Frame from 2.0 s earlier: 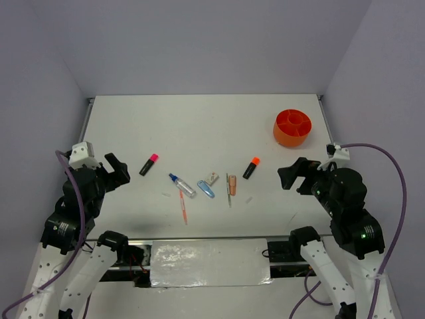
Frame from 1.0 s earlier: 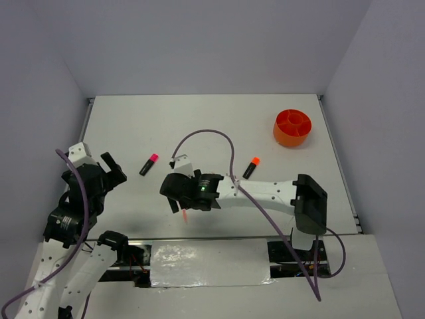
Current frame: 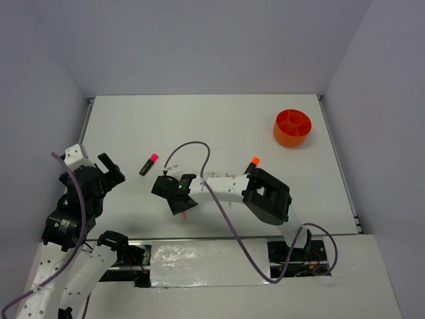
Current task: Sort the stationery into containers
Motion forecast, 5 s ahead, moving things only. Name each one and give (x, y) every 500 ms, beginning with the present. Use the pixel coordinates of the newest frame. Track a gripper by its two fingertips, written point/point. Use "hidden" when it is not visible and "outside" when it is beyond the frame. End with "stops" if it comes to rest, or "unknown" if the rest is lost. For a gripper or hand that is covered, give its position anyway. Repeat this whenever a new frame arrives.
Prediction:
thin orange pen: (183, 207) (184, 205) (184, 206) (192, 198) (226, 188) (229, 191) (230, 193) (231, 193) (222, 199) (209, 207) (201, 206)
clear pen cap: hidden hidden hidden (166, 195) (166, 195) (166, 195) (166, 195) hidden hidden hidden (195, 169)
robot's left gripper: (92, 178)/(116, 166) (92, 178)/(116, 166) (91, 178)/(115, 166) (111, 177)/(132, 165) (147, 202)/(164, 186) (153, 204)/(167, 188) (156, 202)/(168, 187) (160, 200)/(164, 194) (165, 197)/(166, 195) (189, 164)/(190, 163) (195, 167)/(195, 167)
robot's right gripper: (179, 209)/(190, 204) (182, 207)/(187, 205) (185, 207)/(186, 207) (186, 201)/(187, 200) (228, 188)/(230, 188) (229, 191)/(230, 191) (229, 194)/(230, 193) (231, 195)/(232, 195) (228, 203)/(229, 202) (204, 213)/(205, 212) (200, 208)/(200, 208)

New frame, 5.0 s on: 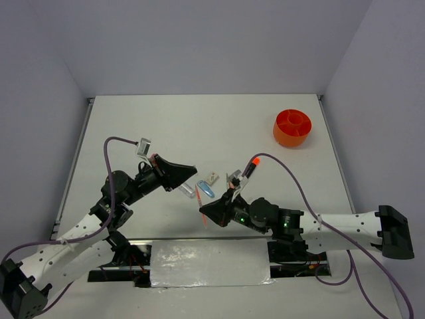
thin orange pen: (201, 206) (205, 203) (206, 203) (206, 203) (209, 203) (210, 203) (210, 196) (206, 192) (203, 191) stops
clear pen cap: (195, 169) (198, 172) (200, 172) (202, 175) (205, 177) (206, 179) (206, 175) (201, 171) (198, 171) stops
robot's left gripper: (195, 168)/(195, 169) (197, 171)/(197, 172) (198, 172)/(198, 173) (201, 175)/(202, 176) (204, 176)/(205, 177) (205, 178)/(206, 179) (205, 176)/(206, 176) (205, 176)/(207, 179) (203, 179)/(204, 181) (205, 182)/(205, 184) (203, 181)/(205, 186)
robot's right gripper: (200, 208)/(201, 207) (203, 204)/(204, 203) (205, 203)/(205, 203) (205, 204)/(206, 203) (208, 204)/(209, 203) (209, 203)/(210, 202) (209, 196)/(210, 195) (205, 191)/(206, 190) (198, 195)/(203, 190) (193, 194)/(198, 188) (195, 191)/(196, 190)

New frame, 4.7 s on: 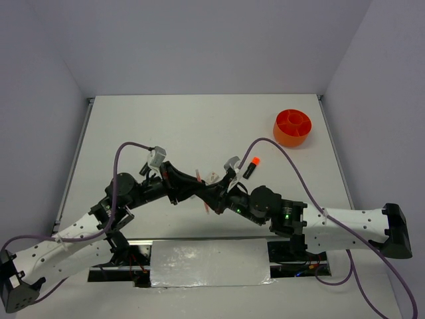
thin orange pen: (203, 193) (202, 194) (201, 196) (200, 196) (200, 188) (201, 180) (194, 173) (192, 164) (249, 129) hidden hidden
clear pen cap: (197, 173) (197, 175) hidden hidden hidden hidden hidden (193, 146) (249, 114) hidden hidden
robot's left gripper: (204, 182)/(205, 184) (202, 179)/(206, 187) (197, 170)/(202, 178) (198, 173)/(200, 174) (199, 166)/(200, 167) (199, 155)/(200, 157) (197, 153)/(199, 155) (185, 144)/(202, 157) (123, 149)/(144, 150) (132, 179)/(156, 184) (139, 179)/(161, 186)
robot's right gripper: (196, 190)/(196, 190) (195, 192)/(196, 190) (194, 194)/(195, 193) (192, 196)/(193, 195) (194, 185)/(195, 183) (192, 175)/(193, 173) (186, 173)/(187, 172) (182, 169)/(183, 167) (243, 118)/(245, 117) (297, 98)/(299, 98) (307, 96)/(309, 96)

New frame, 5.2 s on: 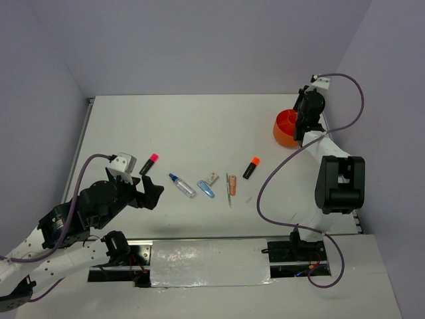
robot's left gripper: (140, 179)/(163, 187) (142, 179)/(165, 187) (143, 179)/(166, 187) (144, 178)/(168, 181) (201, 178)/(221, 183) (222, 187)/(239, 192) (221, 192)/(235, 196) (220, 194)/(232, 198) (219, 190)/(229, 193) (220, 186)/(226, 188) (223, 185)/(225, 186)
robot's right gripper: (304, 96)/(306, 97) (300, 106)/(302, 107) (292, 100)/(312, 107) (255, 112)/(278, 118) (268, 163)/(290, 173) (280, 166)/(302, 176) (280, 167)/(302, 176) (278, 168)/(300, 176) (276, 168)/(298, 177) (274, 169)/(296, 177) (271, 171)/(293, 177)

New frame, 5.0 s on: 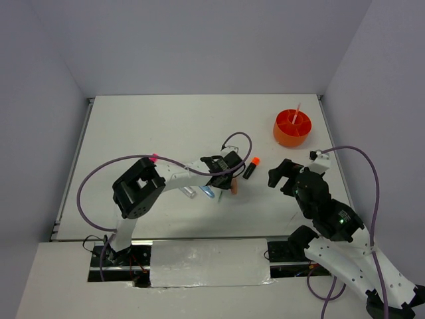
thin green pen: (223, 186) (216, 180) (192, 186) (167, 201) (170, 203) (170, 203) (175, 203) (194, 204) (217, 201) (218, 198) (216, 196)
clear pen cap: (249, 200) (249, 200) (249, 200) hidden hidden hidden hidden hidden (238, 163) (227, 167) (222, 168)
robot's left gripper: (223, 185)/(225, 186) (216, 175)/(218, 175) (188, 187)/(191, 188) (167, 197)/(169, 198) (171, 198)/(173, 200) (171, 198)/(173, 199) (171, 198)/(173, 199) (201, 204)/(203, 205) (221, 199)/(222, 201) (218, 195)/(219, 196) (215, 193)/(217, 194)
robot's right gripper: (270, 171)/(292, 177) (257, 179)/(278, 186) (247, 188)/(265, 196) (240, 191)/(257, 198) (244, 194)/(256, 200) (250, 197)/(254, 198) (249, 195)/(249, 196) (244, 169)/(245, 169) (242, 157)/(242, 157) (227, 160)/(227, 160) (223, 161)/(223, 161)

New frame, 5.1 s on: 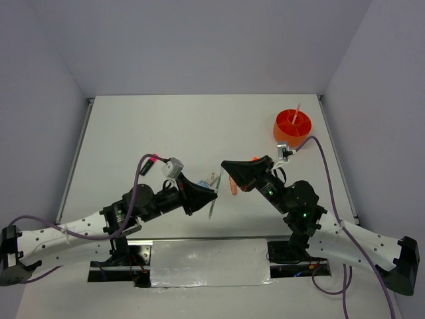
thin green pen: (215, 196) (215, 196) (213, 195) (214, 194) (214, 194) (216, 191) (216, 190) stops
robot's left gripper: (215, 192)/(216, 194) (215, 192)/(216, 194) (213, 191)/(214, 193) (214, 190)/(215, 191) (214, 188)/(215, 190) (216, 187)/(217, 189) (215, 185)/(216, 187) (215, 183)/(219, 188) (222, 190)/(223, 192) stops
robot's right gripper: (223, 161)/(223, 161) (221, 161)/(222, 161) (221, 162)/(221, 162) (222, 164)/(222, 164) (222, 166)/(222, 166) (218, 172)/(220, 169) (214, 176)/(217, 172) (214, 175)/(214, 175) (214, 174)/(214, 174) (207, 177)/(213, 166) (209, 164)/(210, 164)

